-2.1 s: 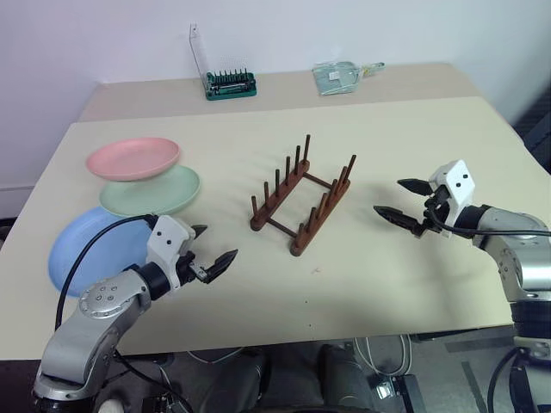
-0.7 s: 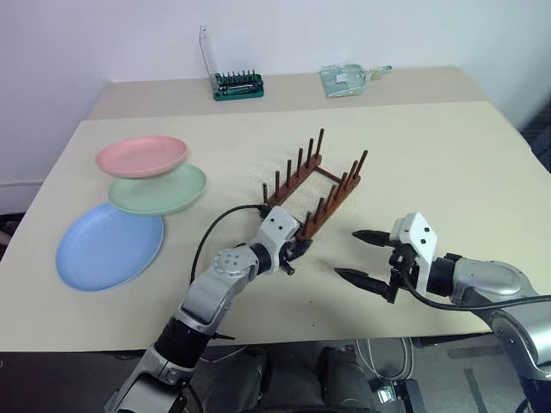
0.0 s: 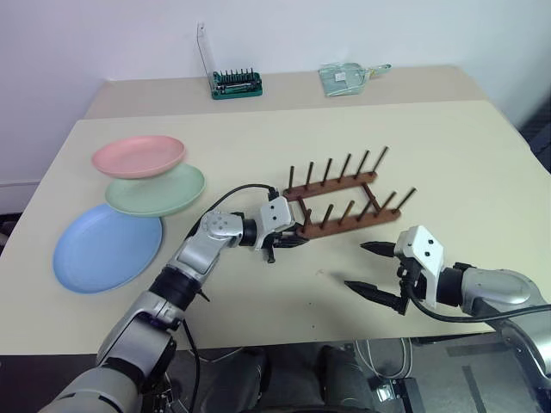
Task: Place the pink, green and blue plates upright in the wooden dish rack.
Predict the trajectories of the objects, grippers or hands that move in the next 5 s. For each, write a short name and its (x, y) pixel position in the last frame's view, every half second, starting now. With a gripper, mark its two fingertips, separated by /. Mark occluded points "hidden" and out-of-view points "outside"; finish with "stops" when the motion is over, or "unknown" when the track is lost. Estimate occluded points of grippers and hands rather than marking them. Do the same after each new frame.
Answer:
wooden dish rack: (347, 200) (360, 211) (358, 211) (351, 197) (344, 181) (342, 175) stops
pink plate: (138, 157) (138, 157) (136, 157) (131, 160) (130, 161) (129, 161) (129, 159) (138, 149) (172, 108) (206, 68) (289, 47)
blue plate: (108, 248) (108, 248) (106, 250) (101, 253) (100, 254) (99, 254) (98, 253) (99, 251) (99, 251) (98, 251) (95, 254)
left gripper: (302, 225)/(310, 240) (310, 219)/(313, 245) (296, 259)/(298, 262) (315, 238)/(318, 241) (306, 217)/(309, 220) (243, 198)/(250, 200) (146, 171)/(161, 170) (95, 159)/(111, 154) (131, 125)/(143, 122) (167, 92)/(174, 91) (241, 73)/(247, 74)
right gripper: (360, 245)/(343, 282) (361, 242)/(341, 277) (395, 262)/(393, 264) (390, 235)/(388, 238) (388, 210)/(386, 213) (384, 199)/(376, 211) (376, 192)/(360, 218) (370, 184)/(349, 220) (367, 173)/(347, 213) (363, 161)/(344, 206) (345, 115)/(325, 165)

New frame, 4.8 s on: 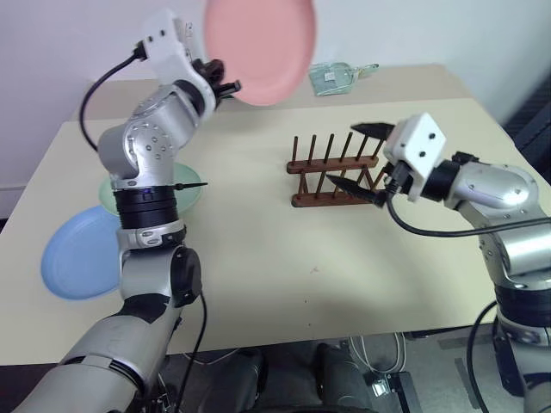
pink plate: (260, 42) (333, 53) (340, 65) (354, 65) (431, 59) (404, 96) (391, 128) (391, 139) stops
green plate: (151, 191) (145, 194) (145, 194) (142, 194) (144, 194) (145, 194) (145, 194) (145, 194) (146, 193) (146, 193) (155, 180)
left gripper: (215, 66)/(221, 66) (281, 83)/(287, 85) (290, 96)/(295, 98) (257, 4)/(281, 0) (257, 138)/(285, 158) (286, 209)/(299, 244) (285, 210)/(299, 244) (277, 191)/(298, 222) (56, 159)/(97, 129) (90, 206)/(119, 194) (111, 200)/(120, 197)
right gripper: (350, 127)/(325, 176) (337, 98)/(325, 148) (335, 120)/(337, 131) (345, 121)/(348, 129) (425, 74)/(430, 76) (406, 105)/(412, 106) (396, 119)/(401, 119) (449, 50)/(493, 36) (331, 128)/(313, 176) (316, 165)/(308, 213) (320, 178)/(312, 224)

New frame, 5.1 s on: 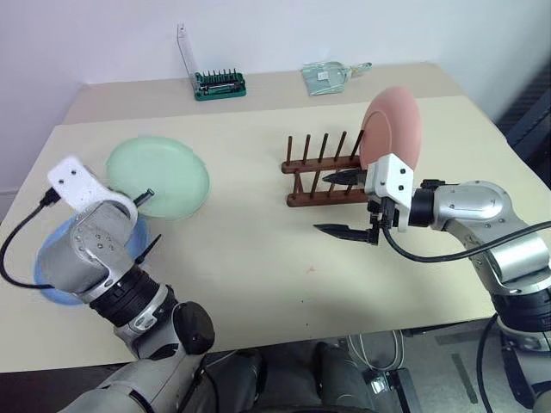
green plate: (158, 177) (264, 91) (282, 92) (294, 93) (342, 75) (343, 108) (345, 131) (347, 141) stops
blue plate: (91, 256) (88, 258) (88, 258) (85, 260) (84, 260) (87, 258) (87, 258) (88, 258) (88, 257) (88, 255) (114, 227)
left gripper: (114, 196)/(120, 194) (208, 105)/(214, 103) (182, 82)/(202, 69) (138, 52)/(175, 24) (253, 177)/(275, 200) (269, 213)/(287, 243) (264, 208)/(283, 236) (175, 212)/(197, 217) (29, 223)/(54, 191) (25, 289)/(39, 269) (75, 256)/(81, 253)
right gripper: (322, 179)/(313, 225) (287, 132)/(279, 181) (289, 138)/(288, 167) (296, 142)/(299, 151) (337, 102)/(343, 102) (337, 121)/(343, 121) (335, 125)/(357, 118) (321, 127)/(335, 133) (297, 133)/(290, 168) (289, 145)/(281, 183) (288, 147)/(279, 188)

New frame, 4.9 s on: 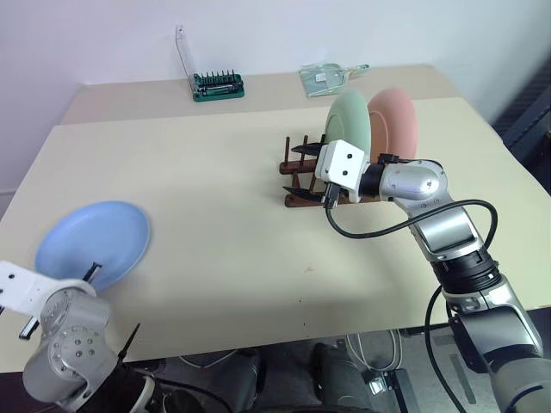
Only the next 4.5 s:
wooden dish rack: (335, 175) (328, 174) (330, 174) (328, 174) (326, 174) (321, 173) (319, 172) (322, 173) stops
pink plate: (388, 141) (380, 138) (382, 138) (379, 138) (377, 138) (370, 135) (369, 134) (372, 135) (375, 136) (376, 137)
green plate: (348, 143) (341, 141) (342, 141) (340, 140) (337, 140) (331, 139) (331, 138) (333, 138) stops
blue plate: (93, 247) (200, 147) (253, 114) (268, 107) (267, 30) (278, 108) (288, 138) (291, 140) (294, 143) (295, 145)
left gripper: (57, 281)/(63, 277) (146, 160)/(152, 157) (193, 115)/(199, 113) (159, 108)/(187, 88) (174, 163)/(203, 163) (237, 195)/(256, 210) (231, 193)/(251, 206) (221, 200)/(242, 212) (212, 207)/(233, 218) (207, 211)/(227, 221)
right gripper: (291, 149)/(282, 187) (276, 141)/(267, 191) (265, 150)/(265, 180) (269, 156)/(271, 169) (258, 77)/(280, 71) (269, 108)/(279, 106) (277, 108)/(288, 108) (333, 137)/(329, 144) (388, 165)/(369, 179) (421, 182)/(393, 200)

